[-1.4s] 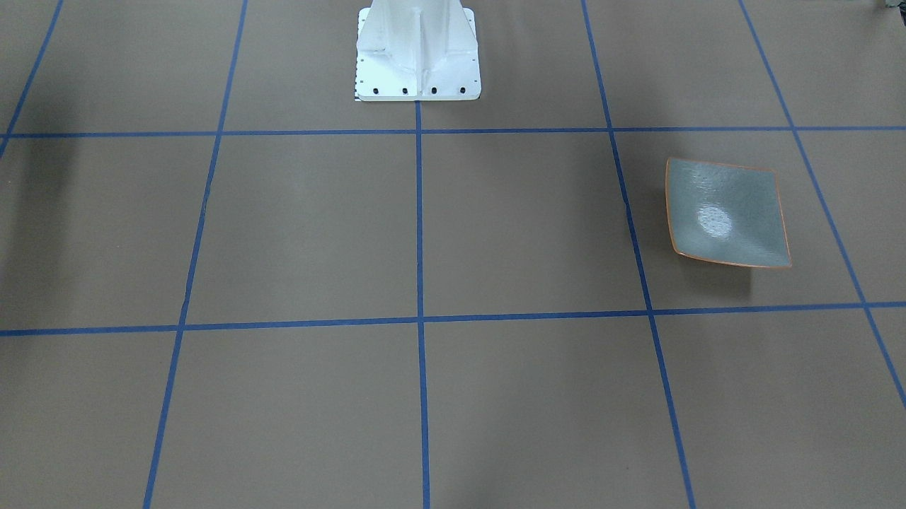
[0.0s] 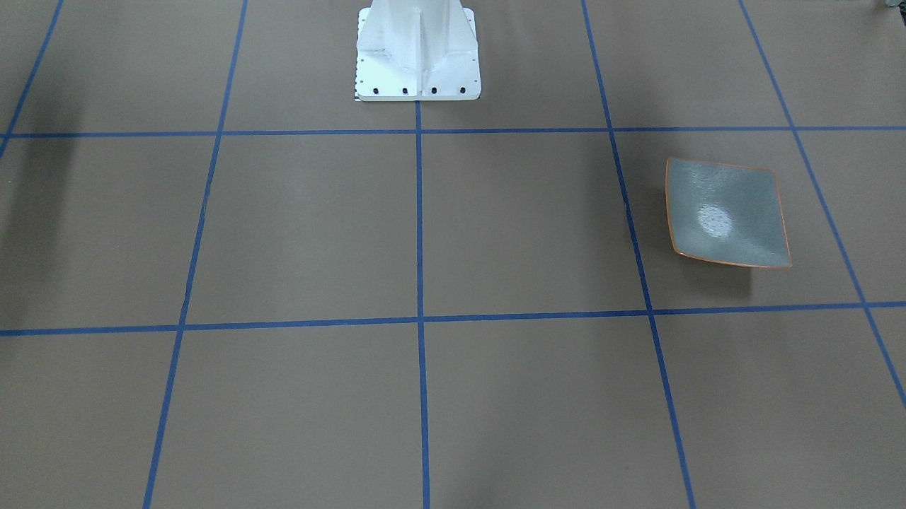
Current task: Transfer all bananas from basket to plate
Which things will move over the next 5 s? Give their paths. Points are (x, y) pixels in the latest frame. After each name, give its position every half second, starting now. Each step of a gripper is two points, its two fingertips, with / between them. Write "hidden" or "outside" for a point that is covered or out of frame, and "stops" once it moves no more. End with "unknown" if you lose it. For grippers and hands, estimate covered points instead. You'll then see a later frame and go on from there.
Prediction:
robot's left gripper: outside outside outside outside/(898, 165) stops

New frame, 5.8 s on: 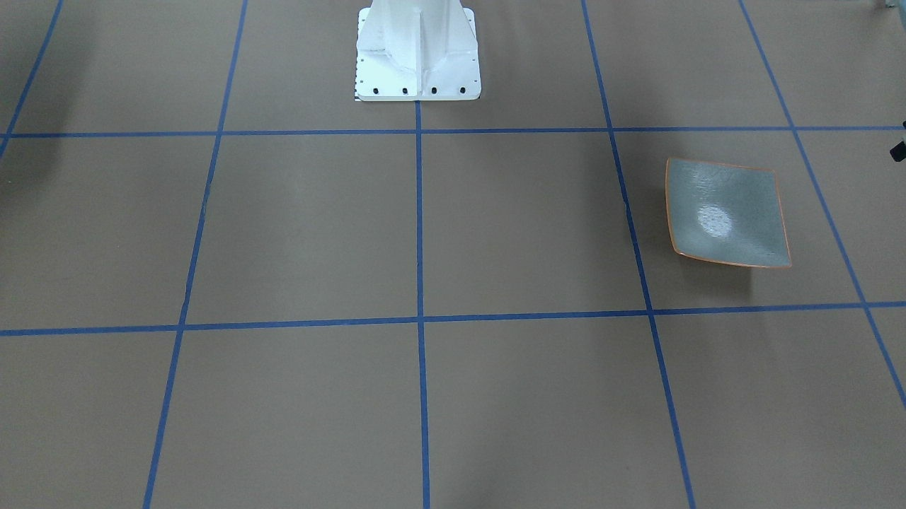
slender yellow banana: hidden hidden hidden hidden hidden (279, 256) (334, 233) (381, 210) (386, 188) (391, 166) (392, 160)
robot's left gripper: outside/(895, 158) outside/(893, 157) outside/(894, 161) outside/(862, 206) (772, 273)/(721, 264) (662, 278)/(614, 268) (562, 249)/(518, 234) (472, 214)/(435, 194) (448, 201)/(412, 173) (431, 200)/(397, 168) (413, 190)/(381, 157)
robot's right gripper: outside outside outside outside (131, 257)/(108, 262) (272, 240)/(251, 245) (367, 209)/(347, 216) (387, 185)/(367, 193) (388, 167)/(370, 176) (394, 148)/(377, 159) (395, 144)/(378, 155)

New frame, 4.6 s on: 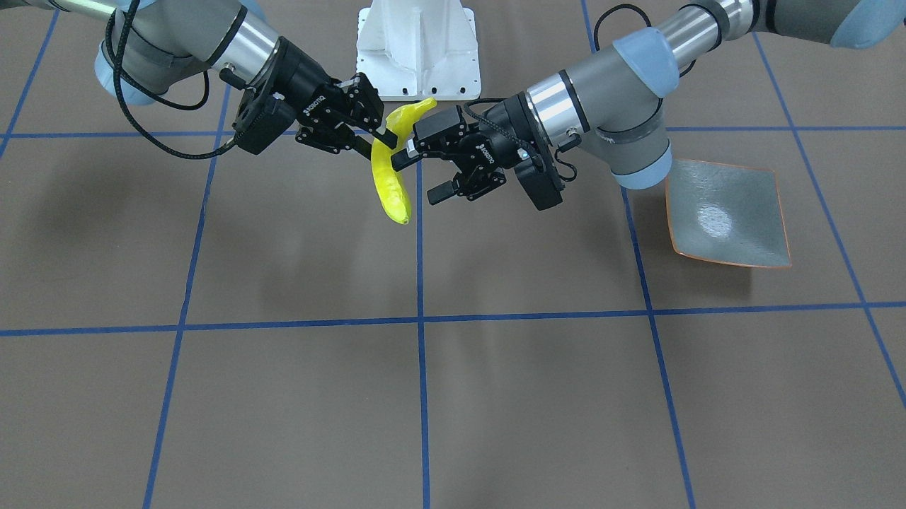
slender yellow banana: (392, 160) (392, 160) (392, 160) (393, 160) (402, 164) (501, 200) (611, 205) (721, 210) (756, 212) (756, 212) (746, 213)
robot's left gripper: (427, 198)/(394, 166) (409, 187)/(377, 155) (398, 183)/(370, 157) (386, 178)/(371, 163) (392, 182)/(378, 170) (513, 234)/(501, 227) (687, 255)/(675, 249) (746, 236)/(732, 232) (754, 230)/(740, 226) stops
robot's right gripper: (394, 146)/(378, 157) (395, 144)/(379, 155) (395, 144)/(379, 155) (394, 143)/(378, 155) (349, 136)/(318, 163) (234, 174)/(204, 196) (172, 220)/(141, 231) (164, 234)/(133, 242) stops

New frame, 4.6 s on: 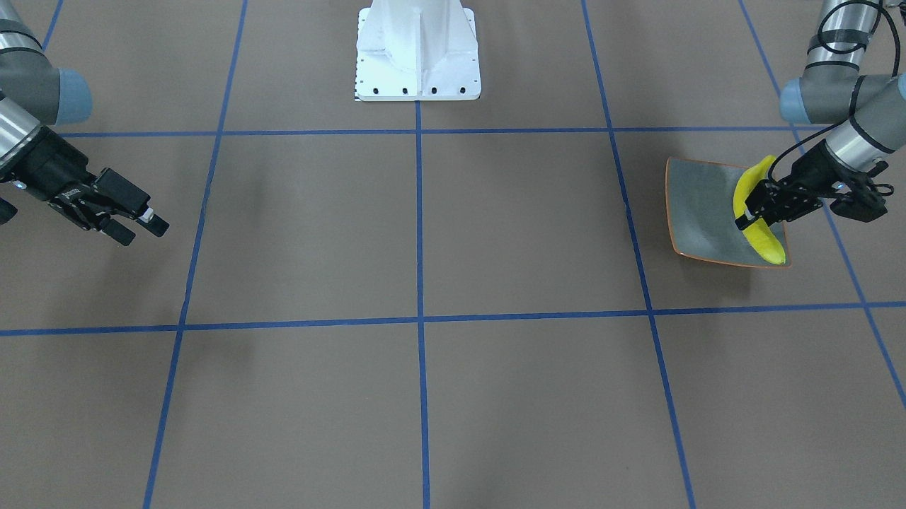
slender yellow banana: (756, 212) (742, 214) (728, 215) (719, 215) stops
robot's left gripper: (753, 230)/(738, 227) (748, 229)/(734, 226) (744, 230)/(725, 225) (739, 229)/(717, 222) (784, 238)/(761, 231) (829, 245)/(802, 237) (832, 248)/(803, 239) (832, 248)/(803, 239) stops
robot's right gripper: (164, 232)/(133, 241) (164, 233)/(133, 241) (162, 235)/(131, 243) (132, 241)/(101, 248) outside outside outside outside outside outside outside

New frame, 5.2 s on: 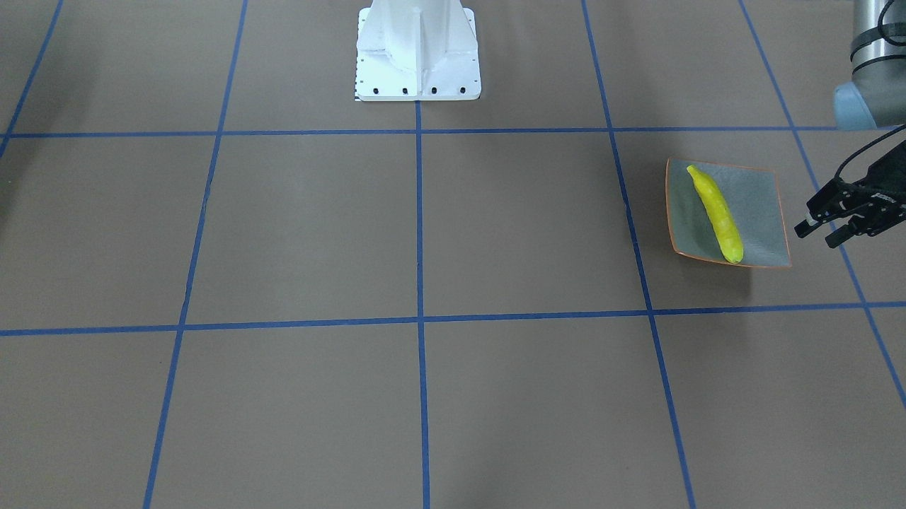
curved yellow banana: hidden hidden hidden hidden hidden (270, 252) (335, 236) (400, 220) (422, 216) (424, 218) (435, 220)
robot's left gripper: (827, 244)/(798, 234) (825, 246)/(796, 237) (800, 272)/(771, 266) (702, 289)/(674, 283) (622, 284)/(591, 276) (546, 263)/(512, 250) (494, 243)/(459, 224) (467, 232)/(431, 214) (450, 220)/(413, 205) (440, 221)/(406, 207) (430, 218)/(410, 210)
robot's right gripper: outside outside outside (64, 247)/(39, 251) (246, 231)/(225, 236) (349, 203)/(329, 211) (406, 193)/(386, 202) (427, 185)/(407, 195) (435, 184)/(414, 195) stops

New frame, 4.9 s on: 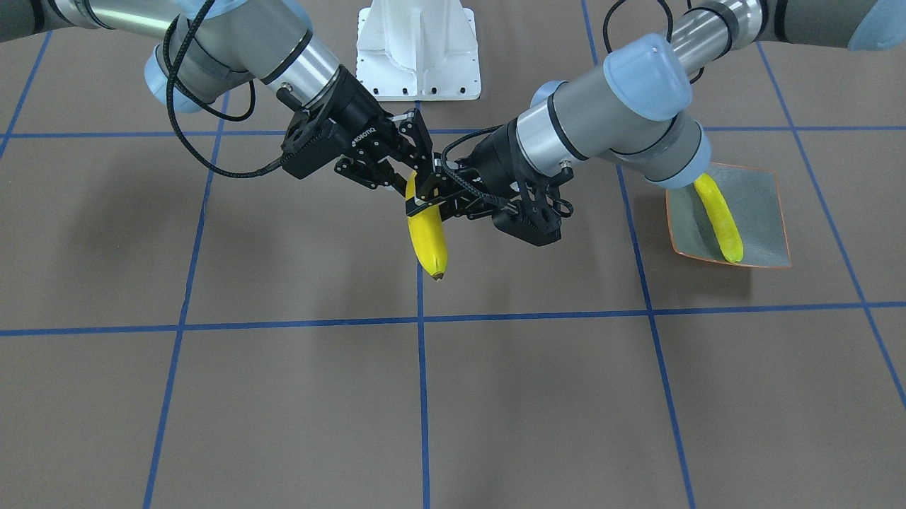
curved yellow banana: (426, 219) (490, 222) (555, 225) (624, 223) (700, 216) (776, 210) (770, 216) (758, 223) (745, 215) stops
robot's left gripper: (430, 218)/(410, 210) (438, 215)/(419, 208) (532, 216)/(516, 210) (680, 240)/(664, 236) (763, 243)/(745, 243) (785, 213)/(766, 217) (769, 215)/(750, 220) (768, 221)/(747, 227) (780, 213)/(733, 224) (768, 206)/(718, 211) (746, 204)/(695, 204)
robot's right gripper: (435, 186)/(414, 197) (415, 158)/(378, 182) (331, 176)/(288, 199) (267, 212)/(224, 226) (245, 226)/(202, 236) (240, 233)/(198, 241) (240, 234)/(198, 241) (238, 234)/(196, 242) (203, 238)/(161, 244) (95, 236)/(51, 240) outside

